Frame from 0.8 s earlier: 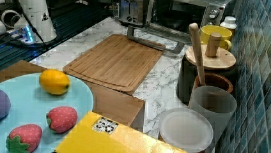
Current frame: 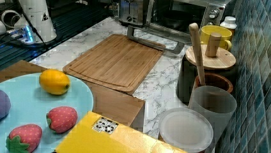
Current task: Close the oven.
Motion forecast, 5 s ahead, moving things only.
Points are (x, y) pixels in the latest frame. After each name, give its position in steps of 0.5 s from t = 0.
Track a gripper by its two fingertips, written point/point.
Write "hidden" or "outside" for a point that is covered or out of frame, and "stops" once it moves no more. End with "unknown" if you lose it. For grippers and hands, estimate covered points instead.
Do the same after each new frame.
toaster oven door: (161, 37) (161, 37) (161, 37) (161, 37) (161, 37) (161, 37) (161, 37) (161, 37) (161, 35) (162, 32) (164, 29)
black robot gripper: outside outside (145, 15)/(153, 17) (143, 24)/(150, 26) (140, 33)/(147, 35) (138, 40)/(145, 42) (142, 39)/(149, 41) (144, 38)/(151, 40) (145, 35)/(152, 37) (146, 31)/(153, 33) (147, 29)/(153, 31)

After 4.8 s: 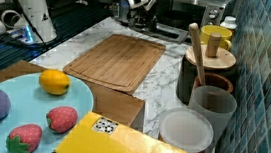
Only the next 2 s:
toaster oven door: (162, 31) (167, 25) (172, 20) (175, 17) (177, 16)

